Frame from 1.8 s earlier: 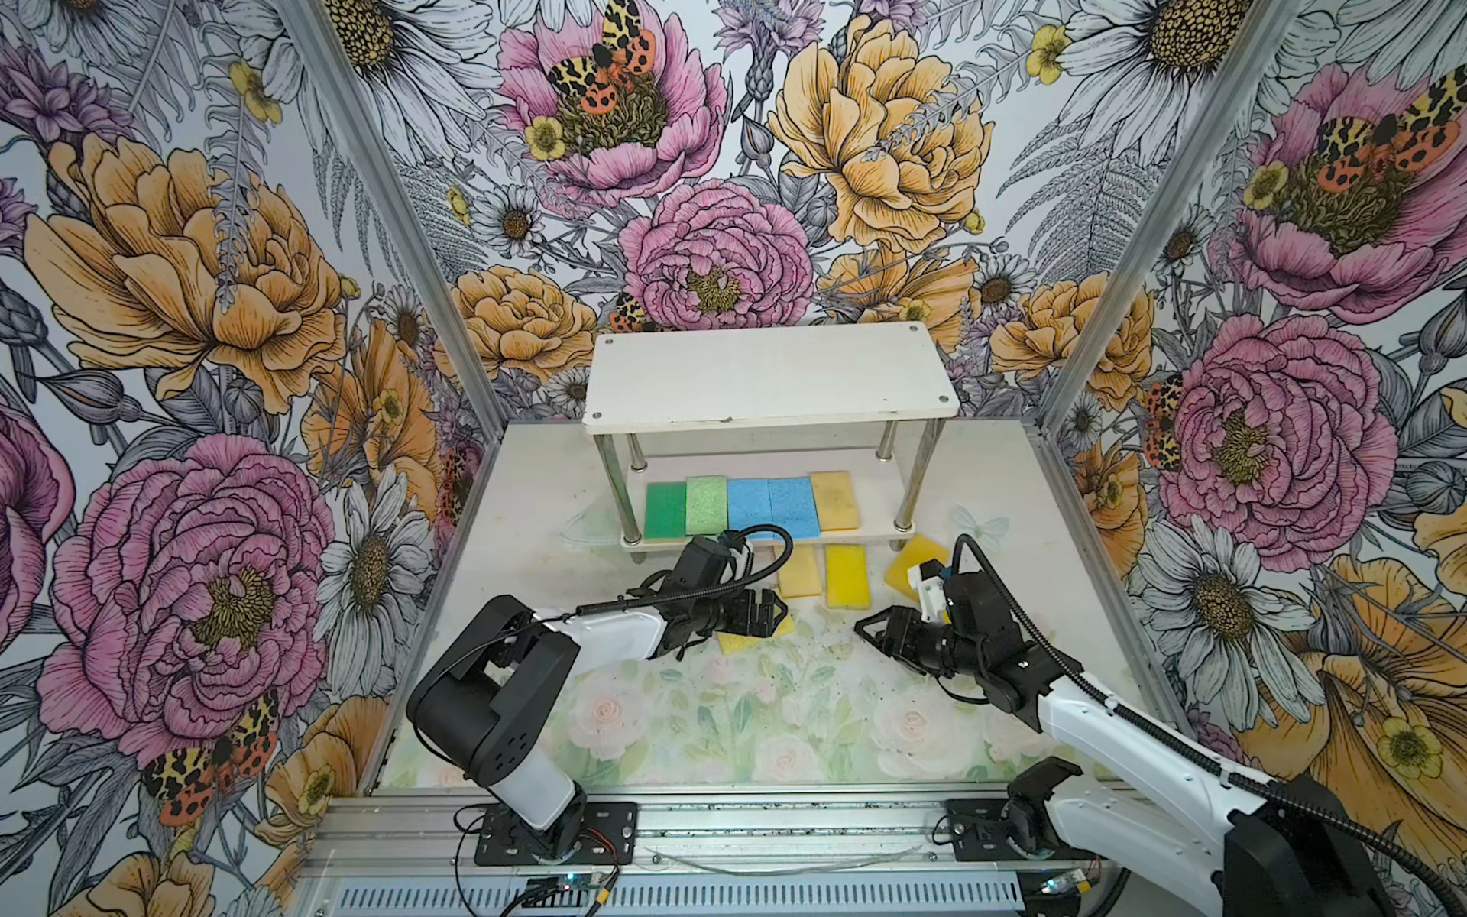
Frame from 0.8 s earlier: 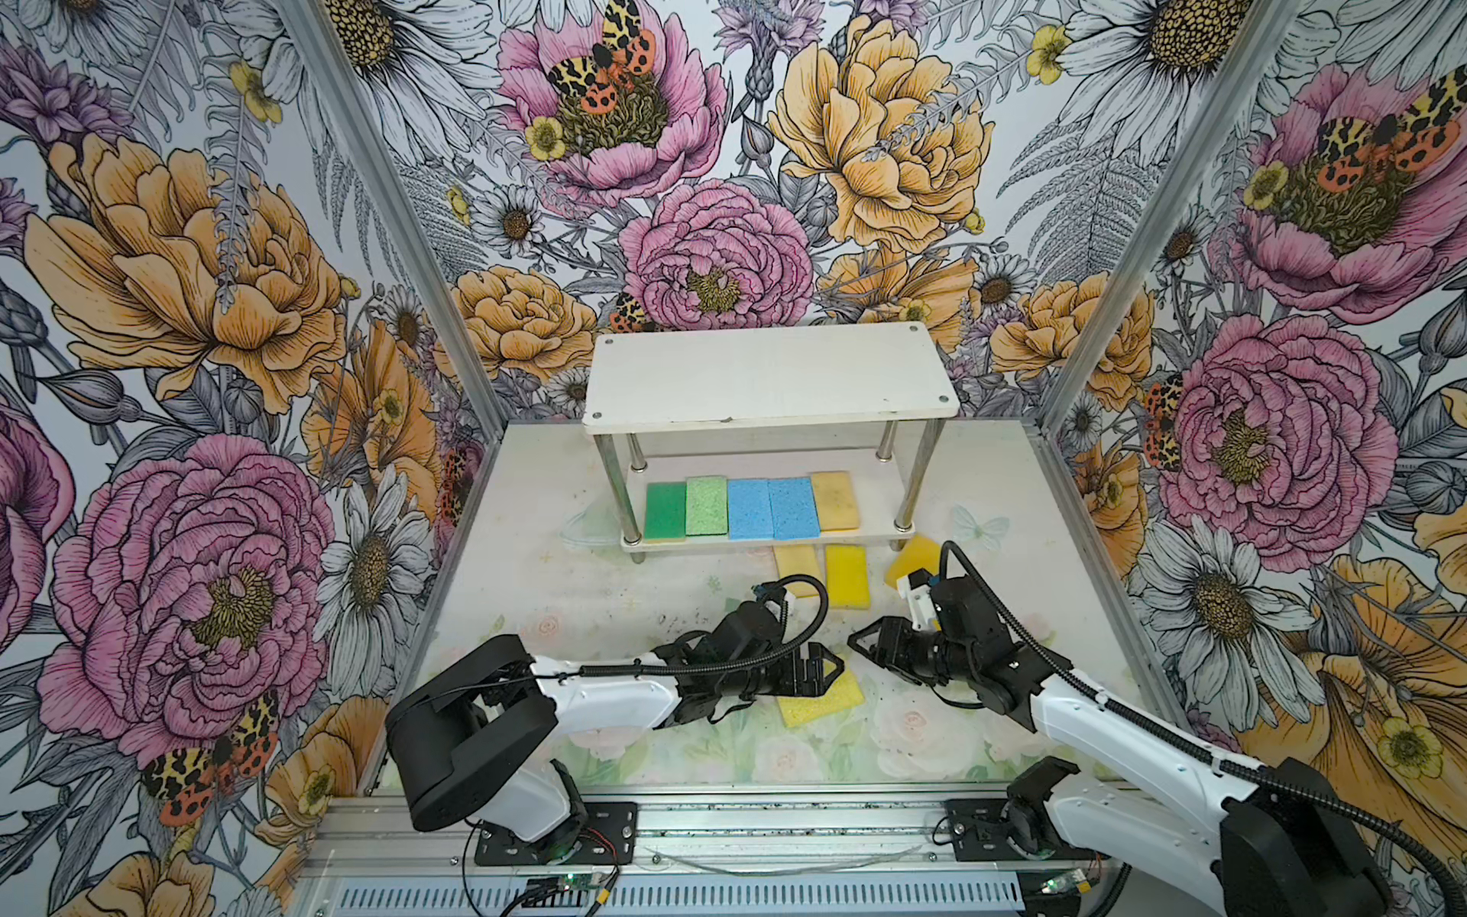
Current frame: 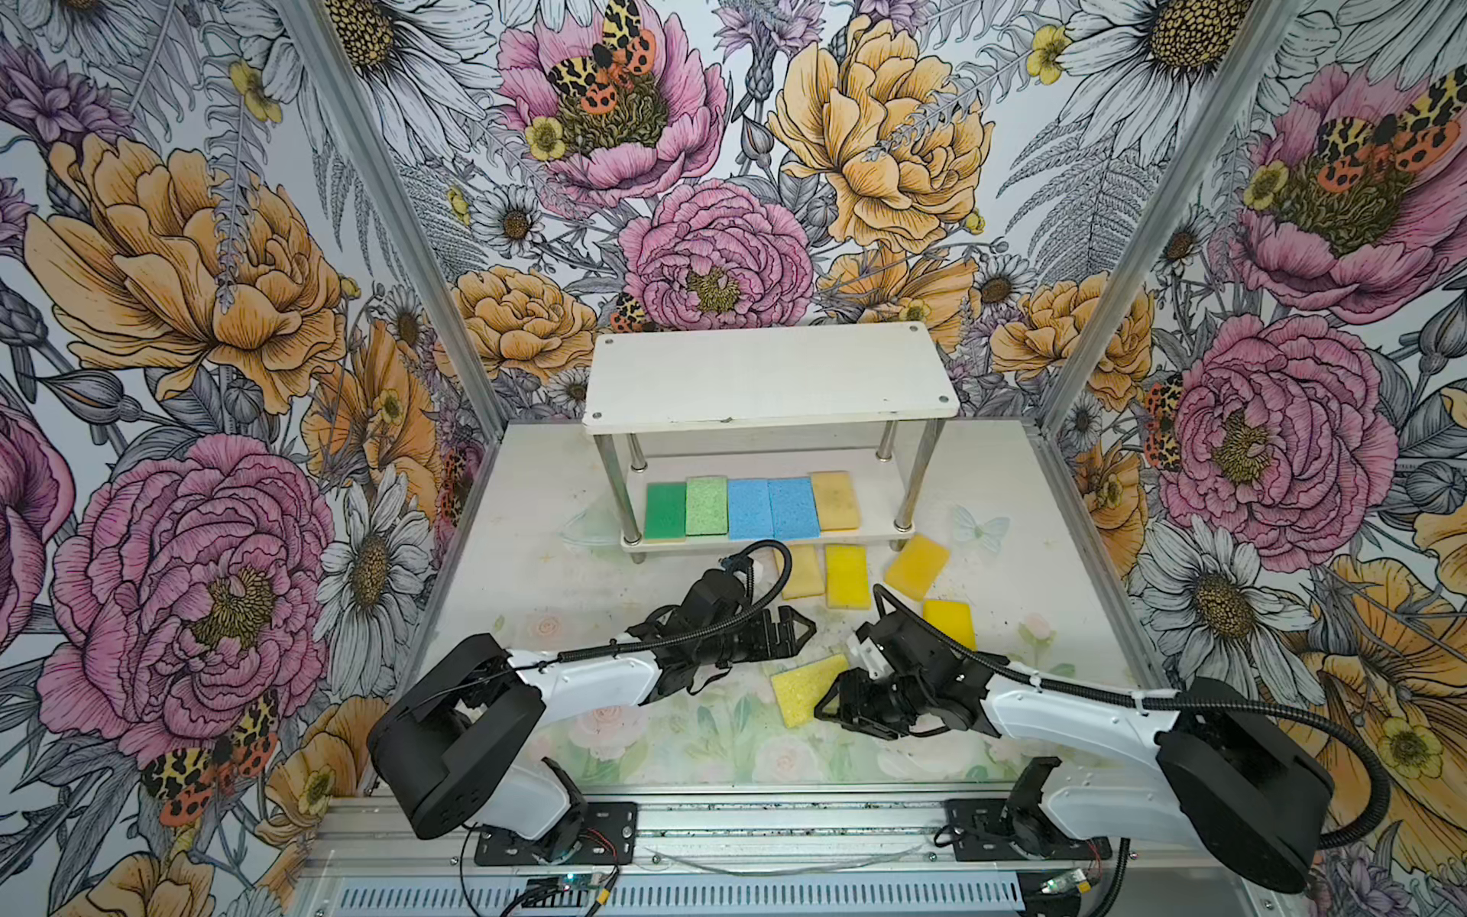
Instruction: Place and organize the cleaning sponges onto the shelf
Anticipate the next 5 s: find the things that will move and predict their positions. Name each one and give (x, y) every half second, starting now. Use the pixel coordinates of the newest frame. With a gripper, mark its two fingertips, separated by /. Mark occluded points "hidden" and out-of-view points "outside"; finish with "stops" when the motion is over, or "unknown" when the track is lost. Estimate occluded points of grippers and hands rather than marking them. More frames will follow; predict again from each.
light yellow porous sponge: (811, 690) (775, 667) (768, 663) (754, 611) (742, 578) (733, 575) (725, 571) (720, 569) (718, 568) (705, 519) (659, 431)
robot's left gripper: (770, 635)/(815, 628) (755, 660)/(794, 648) (730, 645)/(763, 627) (716, 620)/(736, 598) (736, 580)/(736, 579) (730, 575)/(731, 574) (717, 564)/(718, 564) (715, 566)/(716, 565) (713, 566)/(714, 564) (667, 566)/(680, 557) (622, 602)/(644, 596)
robot's right gripper: (817, 713)/(842, 723) (779, 658)/(802, 665) (785, 654)/(785, 654) (783, 585)/(783, 585) (760, 573)/(760, 574) (756, 583)/(768, 585) (750, 604)/(762, 606) (746, 612)/(756, 613) (748, 612)/(749, 612) (735, 568)/(735, 568) (689, 482)/(690, 482)

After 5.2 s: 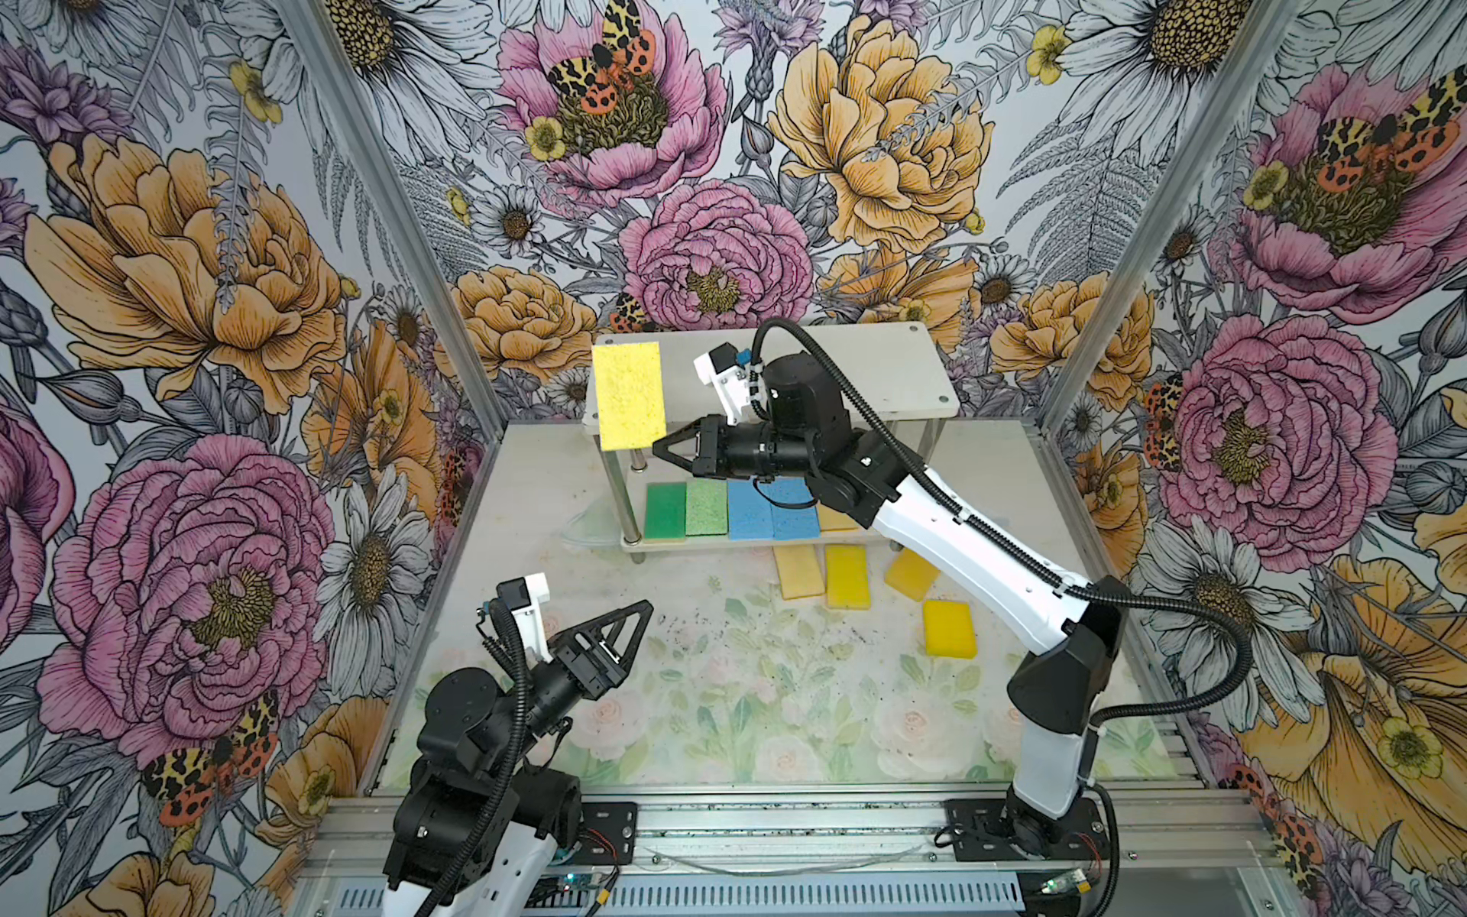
robot's left gripper: (623, 612)/(649, 604) (626, 632)/(653, 626) (628, 635)/(655, 629) (628, 637)/(655, 630) (628, 636)/(656, 631) (630, 629)/(659, 620) (652, 630)/(683, 610) (730, 635)/(778, 626) (770, 606)/(807, 600) (774, 593)/(800, 588) (786, 588)/(792, 586)
robot's right gripper: (655, 448)/(656, 448) (642, 420)/(642, 420) (644, 415)/(645, 415) (636, 412)/(645, 416) (630, 422)/(646, 429) (644, 409)/(663, 416) (749, 487)/(770, 490) (860, 589)/(882, 596) (880, 599)/(900, 607) stops

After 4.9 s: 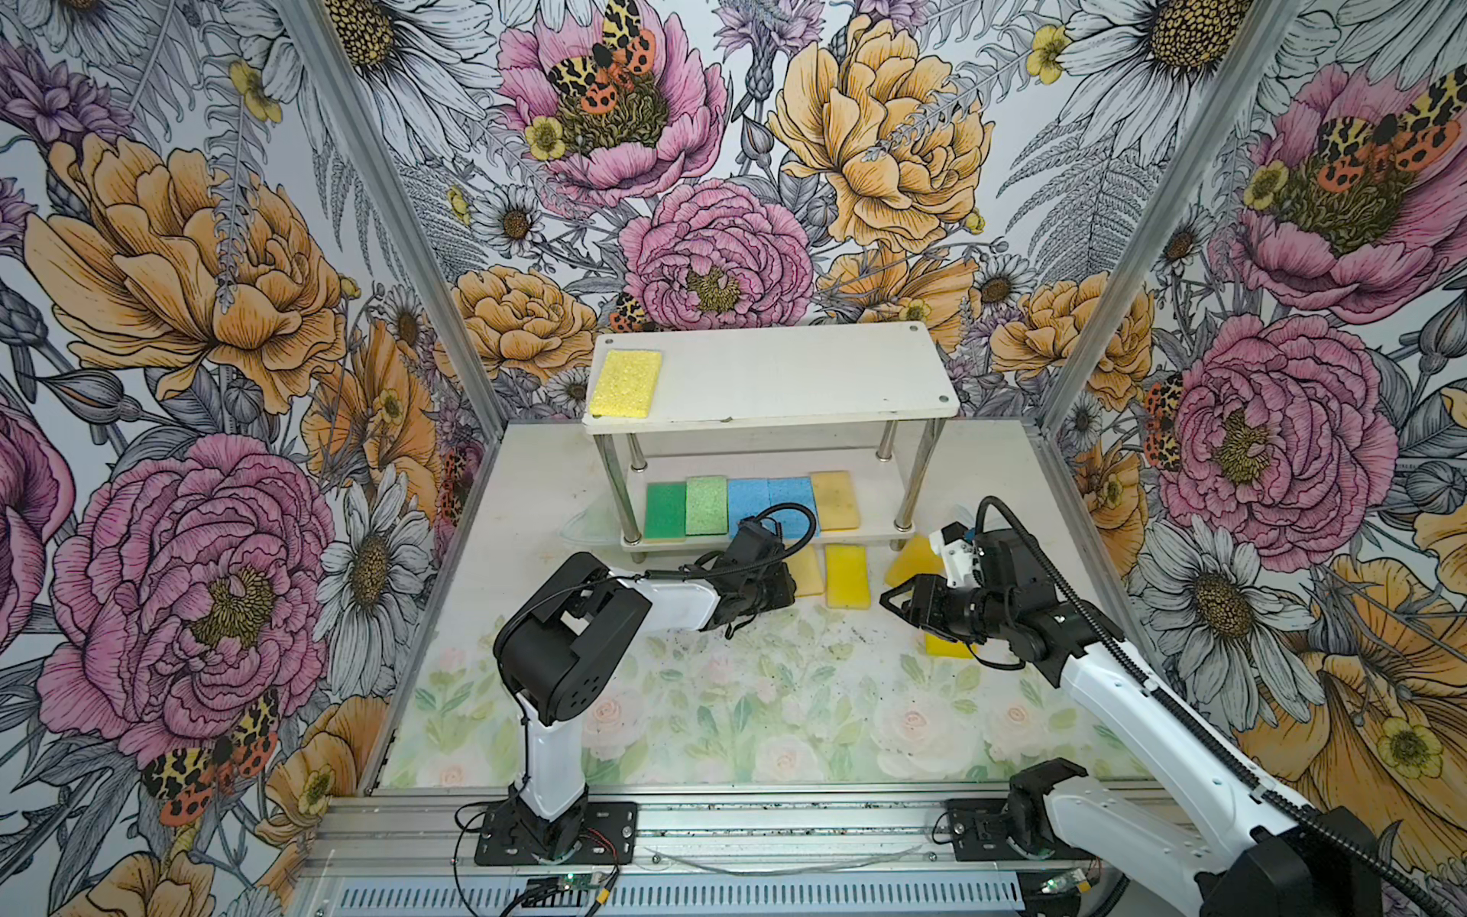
pale orange sponge: (798, 571) (793, 578) (815, 649) (820, 670) (821, 672) (820, 671) (818, 669) (807, 648) (785, 626) (771, 632) (759, 634)
robot's left gripper: (782, 589)/(796, 585) (784, 597)/(787, 597) (796, 671)/(800, 671) (781, 682)/(806, 680) (733, 640)/(761, 627) (684, 642)/(719, 615) (689, 648)/(725, 620) (722, 652)/(756, 627) (745, 629)/(774, 610) (759, 614)/(767, 608) (751, 615)/(752, 613)
robot's right gripper: (882, 599)/(901, 608) (884, 596)/(903, 605) (872, 624)/(891, 632) (859, 663)/(880, 669) (845, 682)/(864, 687) (836, 686)/(852, 690) (835, 686)/(839, 687) (830, 671)/(830, 671) (800, 636)/(801, 636) (788, 651)/(789, 651) (780, 650)/(795, 650)

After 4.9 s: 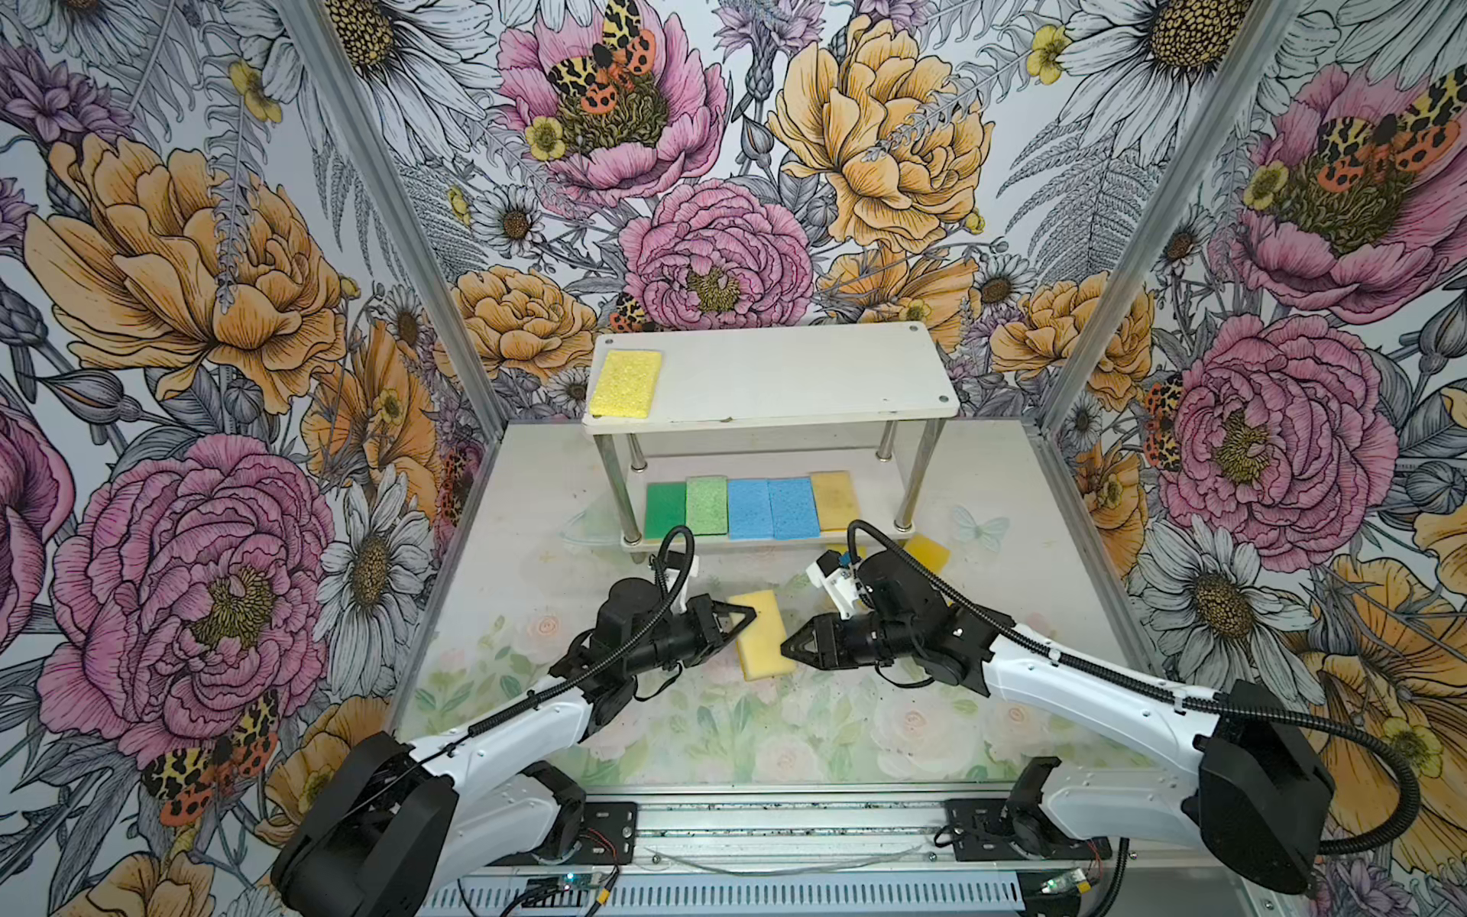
pale orange sponge: (761, 635) (748, 624) (743, 620) (745, 619) (725, 557) (716, 431) (694, 376) (694, 382) (705, 389) stops
robot's left gripper: (752, 615)/(754, 614) (740, 604)/(741, 602) (733, 599)/(735, 598) (722, 607)/(734, 589) (658, 599)/(672, 575) (644, 636)/(661, 603) stops
robot's right gripper: (781, 651)/(793, 651) (768, 646)/(783, 648) (763, 648)/(770, 650) (769, 649)/(770, 649) (756, 592)/(757, 592) (747, 468)/(748, 468) (715, 412)/(716, 412) (710, 401)/(721, 407) (717, 406)/(732, 415) (735, 416)/(751, 424) (725, 394)/(738, 401)

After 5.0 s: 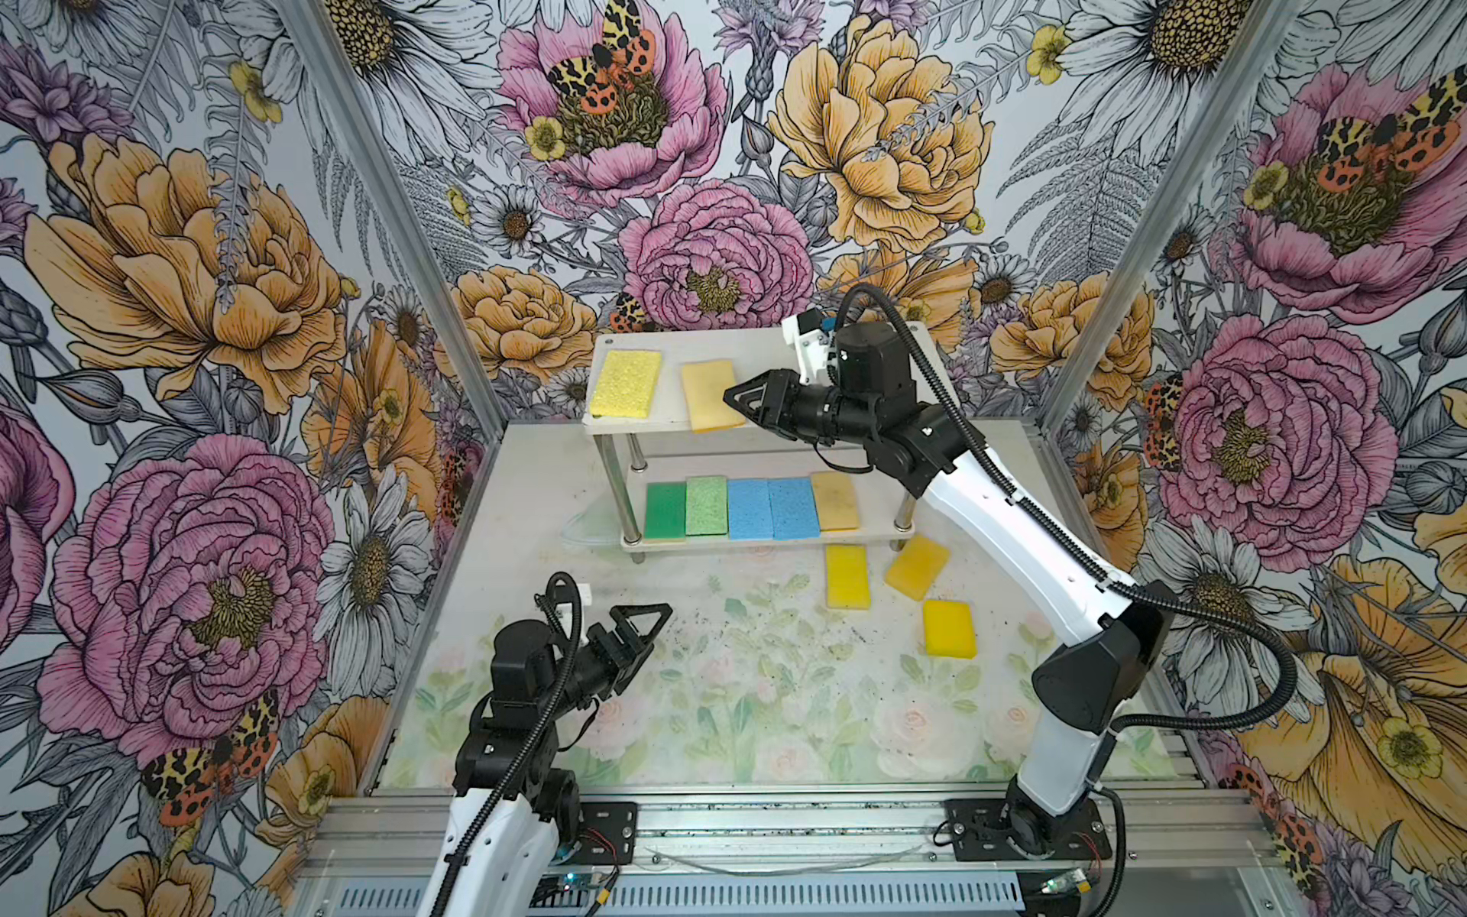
pale orange sponge: (713, 394) (713, 397) (694, 394) (694, 394) (694, 394) (689, 395) stops
robot's left gripper: (652, 643)/(669, 610) (653, 643)/(670, 610) (653, 644)/(671, 611) (654, 644)/(672, 611) (649, 615)/(670, 588) (646, 589)/(665, 569) (641, 531)/(657, 514) (678, 482)/(686, 471) (684, 454)/(689, 445) (686, 447)/(691, 437) (690, 432)/(695, 422)
robot's right gripper: (727, 394)/(739, 401) (706, 378)/(718, 385) (696, 363)/(709, 371) (739, 379)/(759, 387) (731, 399)/(752, 407) (698, 413)/(720, 419) (688, 414)/(710, 420) (751, 441)/(775, 445) (813, 475)/(838, 480) (832, 476)/(857, 482) (841, 484)/(866, 491)

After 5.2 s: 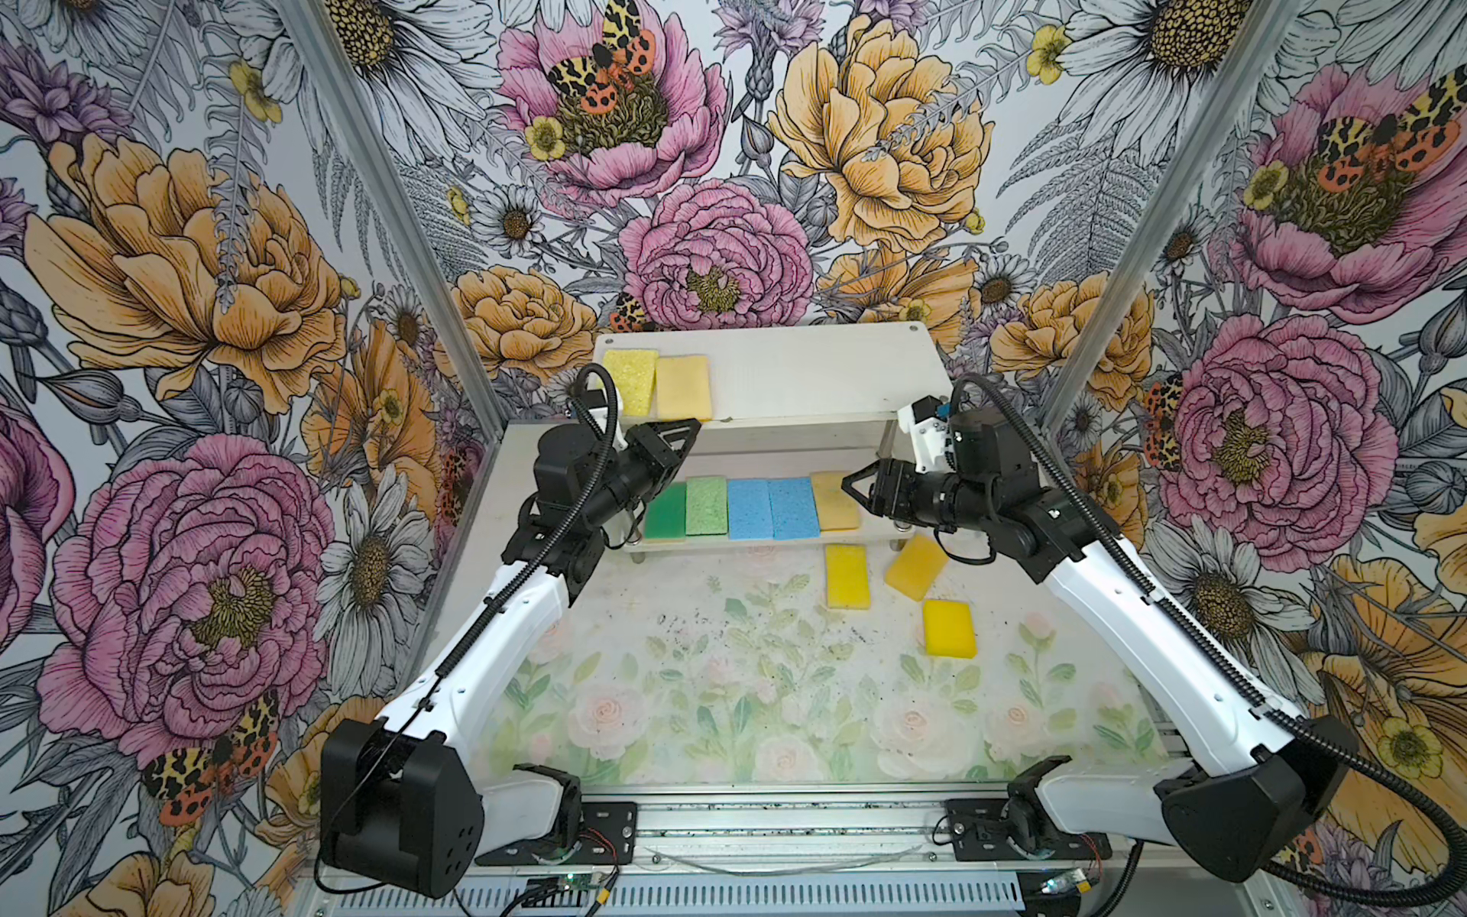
bright yellow sponge: (846, 575) (846, 575) (846, 575) (846, 575) (846, 575) (846, 575) (846, 575) (848, 575) (841, 599) (811, 611) (773, 610)
robot's left gripper: (692, 431)/(697, 422) (686, 431)/(690, 421) (683, 431)/(687, 421) (683, 431)/(688, 420) (693, 472)/(705, 459) (682, 604)/(711, 579) (679, 613)/(709, 586) (674, 618)/(703, 590) (705, 625)/(731, 598) (750, 626)/(772, 599) (760, 612)/(774, 594)
robot's right gripper: (845, 483)/(870, 490) (857, 495)/(882, 503) (870, 511)/(895, 519) (880, 558)/(904, 567) (880, 603)/(907, 614) (871, 604)/(899, 613) (859, 585)/(884, 595) (859, 592)/(866, 595) (862, 625)/(863, 626) (836, 625)/(837, 626) (796, 628)/(797, 629)

